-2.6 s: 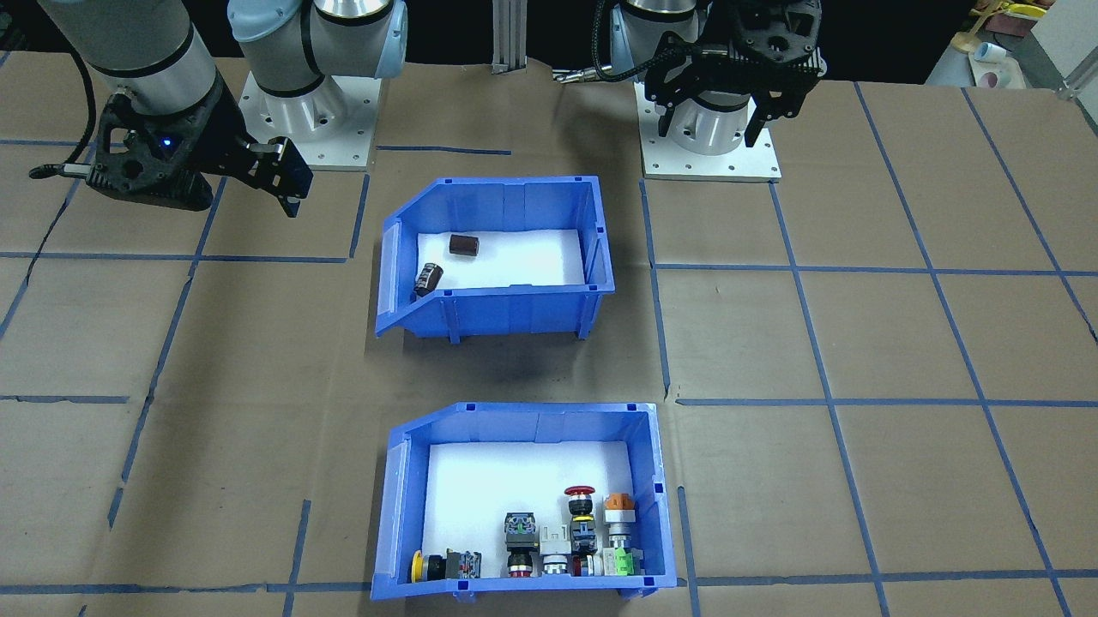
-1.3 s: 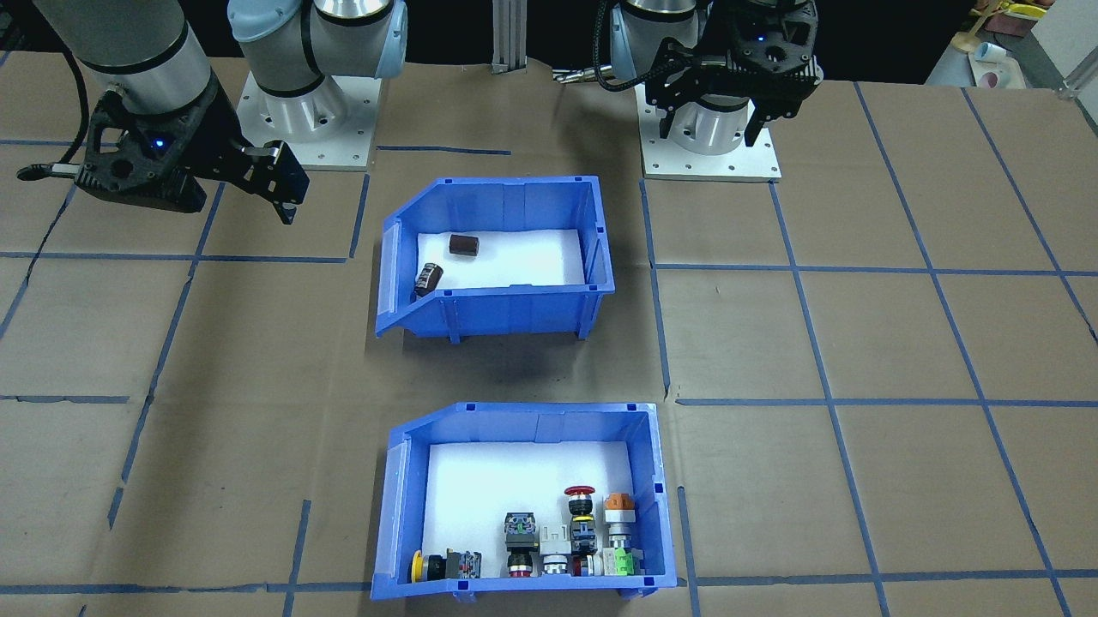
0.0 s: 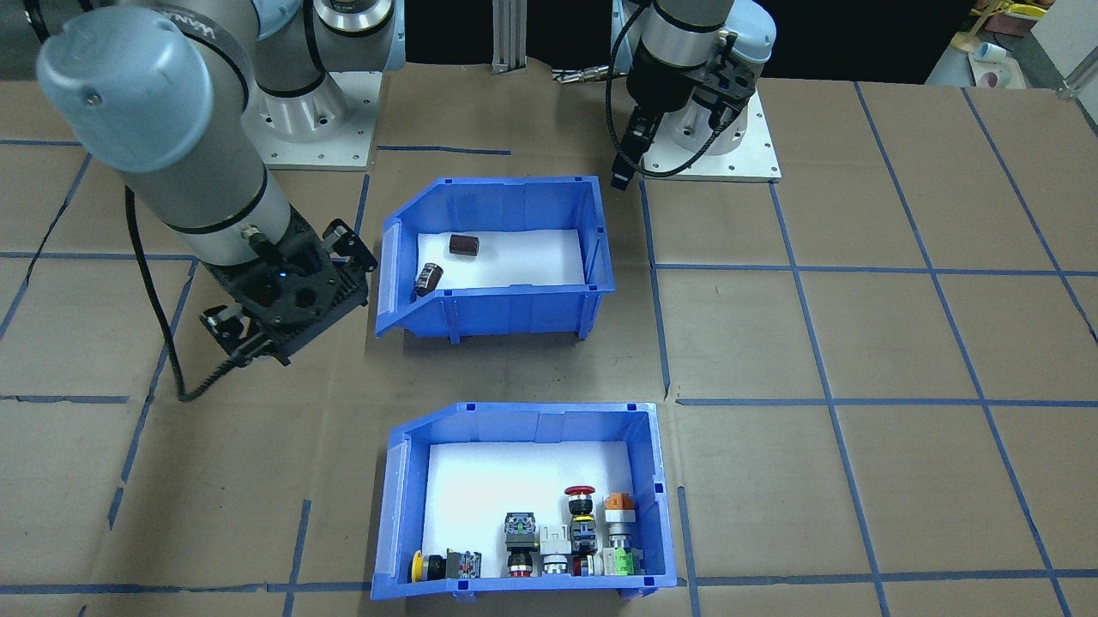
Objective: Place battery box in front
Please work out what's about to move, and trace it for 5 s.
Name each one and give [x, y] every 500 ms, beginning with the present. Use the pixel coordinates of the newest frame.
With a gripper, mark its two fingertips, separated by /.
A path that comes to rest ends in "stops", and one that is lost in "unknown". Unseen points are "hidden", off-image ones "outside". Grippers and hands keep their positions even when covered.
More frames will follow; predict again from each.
blue bin with black batteries: [496, 257] [496, 257] [496, 257] [496, 257] [496, 257] [495, 256] [494, 254] [537, 279] [581, 304] [613, 333] [584, 382]
blue bin with push buttons: [523, 499] [523, 499] [523, 499] [523, 499] [523, 499] [518, 504] [511, 512] [378, 512] [245, 512] [129, 506] [116, 460]
robot's left gripper: [639, 144]/[619, 186] [581, 140]/[575, 182] [558, 154]/[556, 195] [539, 163]/[535, 203] [528, 171]/[529, 212] [513, 197]/[514, 210] [510, 203]/[510, 203] [522, 207]/[522, 207] [574, 239]/[574, 239] [632, 275]/[632, 275] [643, 341]/[643, 341]
robot's right gripper: [358, 303]/[286, 357] [460, 323]/[425, 396] [517, 334]/[508, 409] [563, 362]/[564, 433] [563, 404]/[563, 442] [550, 425]/[550, 431] [541, 430]/[541, 435] [454, 441]/[452, 447] [294, 438]/[292, 444] [160, 403]/[157, 410] [122, 343]/[120, 349]

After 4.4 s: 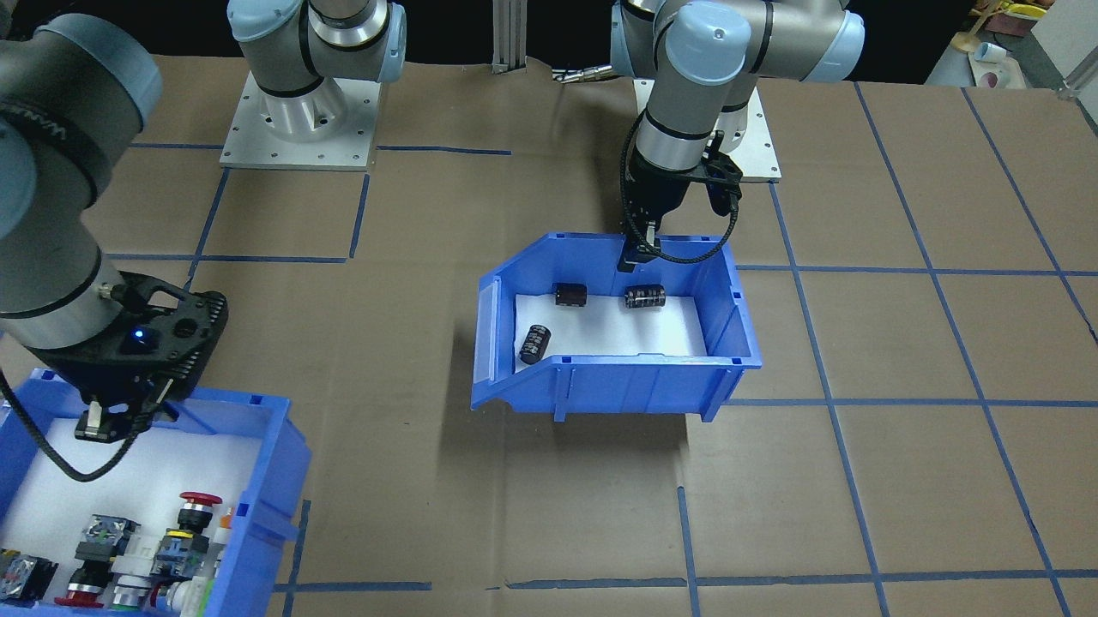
blue bin with black batteries: [618, 326] [588, 375] [559, 424] [531, 467] [513, 475] [495, 482] stops
blue bin with push buttons: [130, 512] [118, 467] [105, 421] [98, 378] [126, 349] [154, 319] [185, 294] [217, 271] [251, 253] [288, 245] [355, 244]
robot's left gripper: [624, 269]/[624, 270] [646, 334]/[646, 334] [601, 377]/[601, 377] [537, 406]/[537, 406] [514, 409]/[514, 410] [512, 403]/[511, 427] [521, 371]/[523, 435] [545, 333]/[541, 400] [634, 276]/[596, 336] [733, 270]/[654, 290] [747, 262]/[658, 255]
robot's right gripper: [176, 410]/[173, 416] [124, 352]/[121, 357] [115, 312]/[113, 318] [123, 298]/[121, 303] [154, 274]/[152, 279] [189, 241]/[188, 246] [213, 213]/[212, 217] [237, 198]/[235, 203] [285, 190]/[283, 195] [341, 180]/[340, 184] [386, 175]/[384, 179]

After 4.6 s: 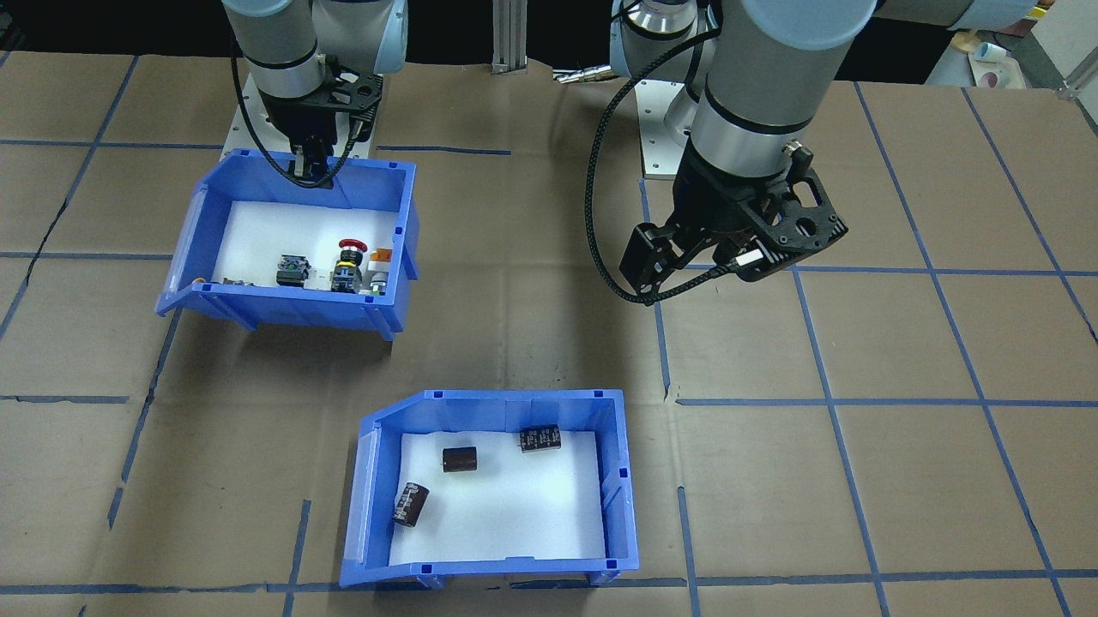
blue bin with push buttons: [293, 243] [365, 244] [420, 246] [432, 247] [444, 249] stops
robot's left gripper: [739, 271]/[656, 284] [747, 261]/[658, 253] [745, 256]/[655, 247] [737, 237]/[650, 227] [735, 228]/[650, 219] stops
robot's right gripper: [348, 178]/[347, 183] [394, 175]/[393, 179] [450, 189]/[450, 193] [461, 194]/[460, 198] [472, 176]/[470, 210] [474, 167]/[473, 209] [467, 171]/[460, 214] [417, 198]/[389, 243] [326, 205]/[253, 241] [287, 231]/[195, 239] [287, 260]/[199, 254]

